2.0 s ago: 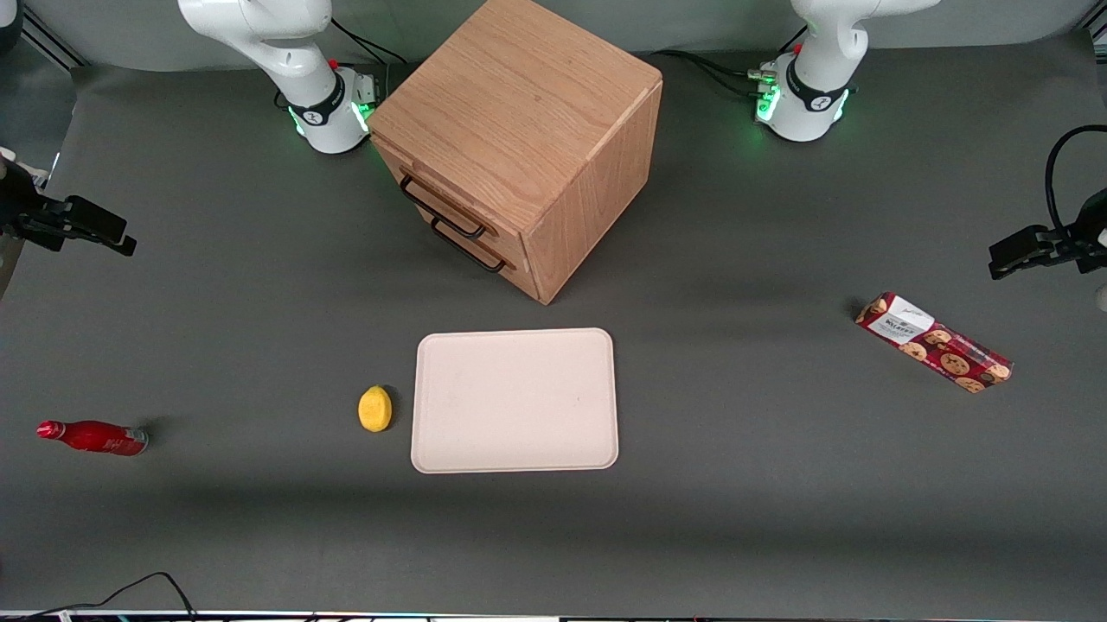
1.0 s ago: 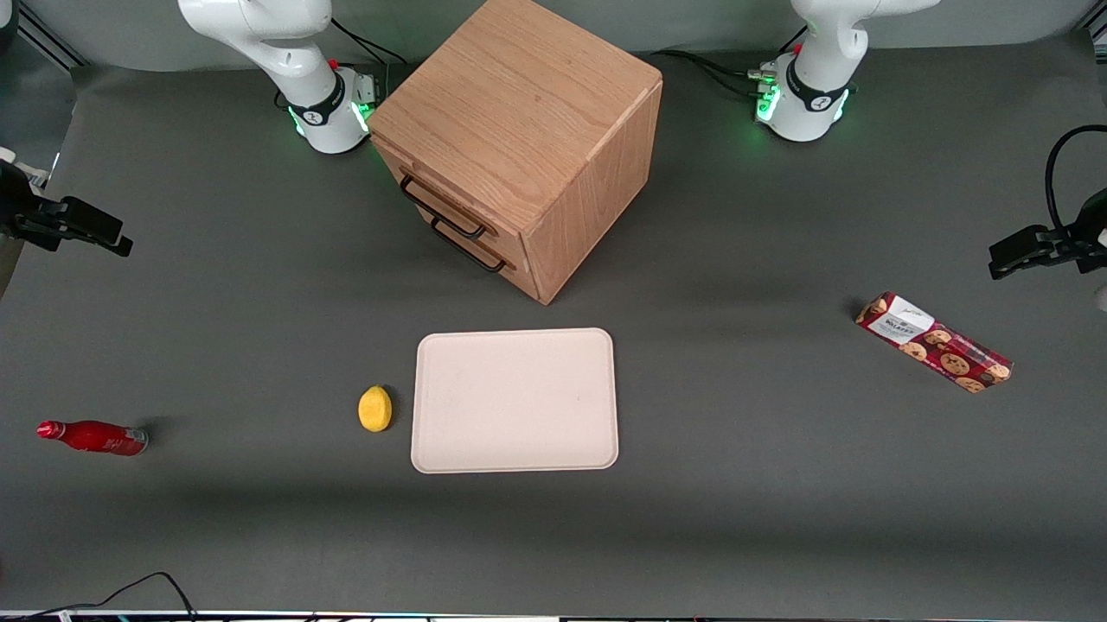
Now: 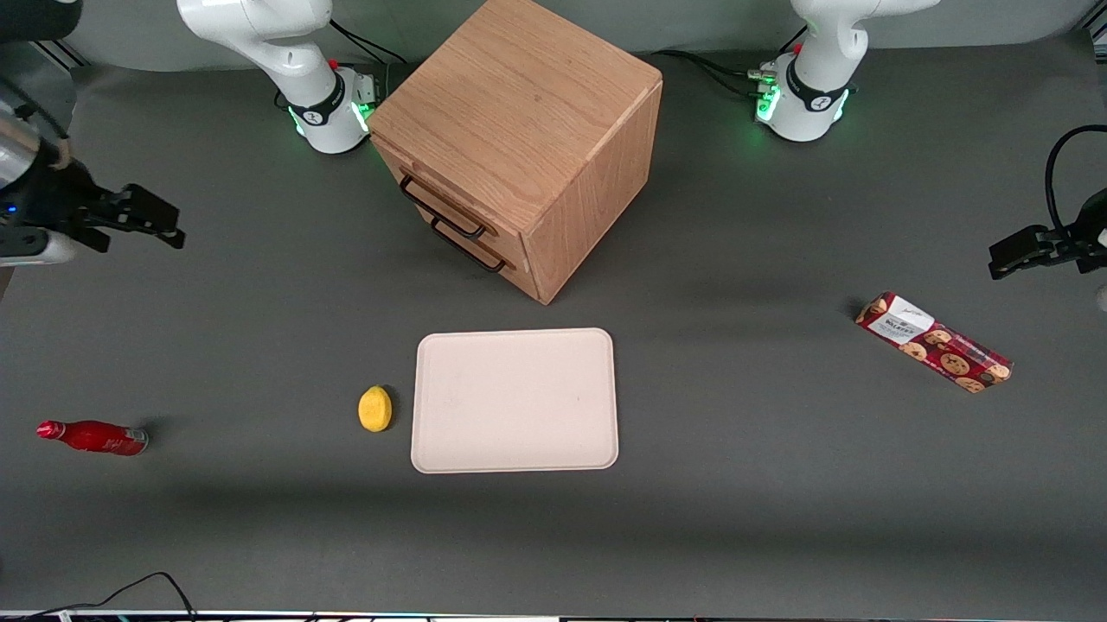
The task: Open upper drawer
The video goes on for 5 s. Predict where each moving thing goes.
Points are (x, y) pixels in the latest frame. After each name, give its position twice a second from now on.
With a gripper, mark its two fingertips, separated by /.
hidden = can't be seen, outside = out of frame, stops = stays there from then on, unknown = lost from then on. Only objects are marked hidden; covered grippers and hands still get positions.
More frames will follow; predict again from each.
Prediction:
wooden upper drawer with black handle: (509, 143) (509, 143) (509, 143) (509, 143) (509, 143) (509, 143) (509, 143) (507, 145) (506, 146) (503, 149) (494, 160)
gripper: (109, 247)/(178, 244) (210, 227)/(277, 210) (306, 208)/(367, 179) (358, 196)/(412, 160) (369, 229)/(416, 190) (385, 244)/(428, 207) (392, 245)/(433, 209) (398, 245)/(438, 210) (403, 248)/(442, 213) (408, 255)/(446, 220) (398, 264)/(434, 228)

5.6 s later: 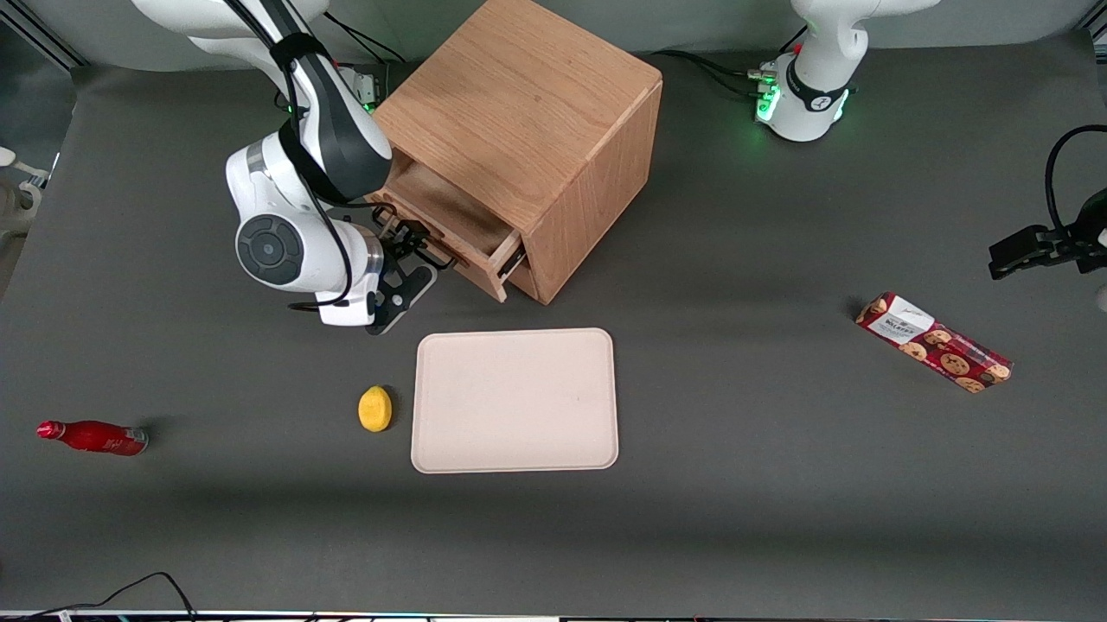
wooden upper drawer with black handle: (483, 173) (475, 181) (466, 191) (453, 204) (441, 218) (431, 228) (421, 239) (412, 249) stops
gripper: (386, 282)/(421, 245) (383, 295)/(417, 256) (370, 305)/(403, 265) (359, 315)/(392, 275) (343, 333)/(375, 292) (333, 347)/(365, 305) (320, 360)/(351, 318) (314, 367)/(345, 325) (306, 372)/(339, 327) (267, 343)/(308, 300) (211, 296)/(266, 272)

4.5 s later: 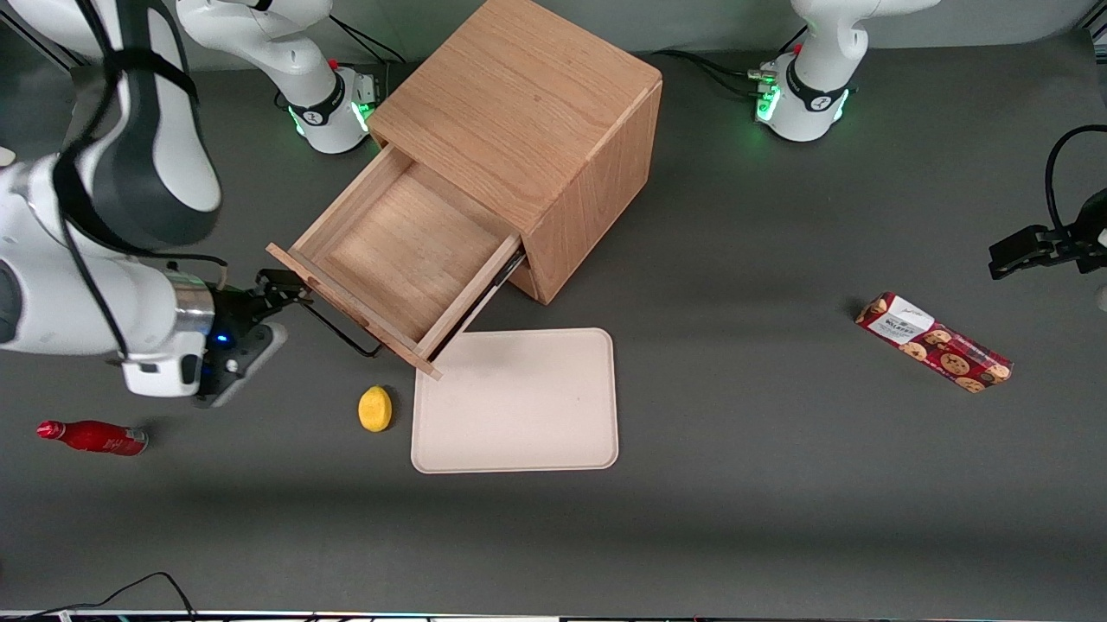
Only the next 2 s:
gripper: (265, 342)/(307, 299) (209, 295)/(264, 271) (162, 252)/(224, 243) (113, 238)/(174, 238) (102, 242)/(164, 241)

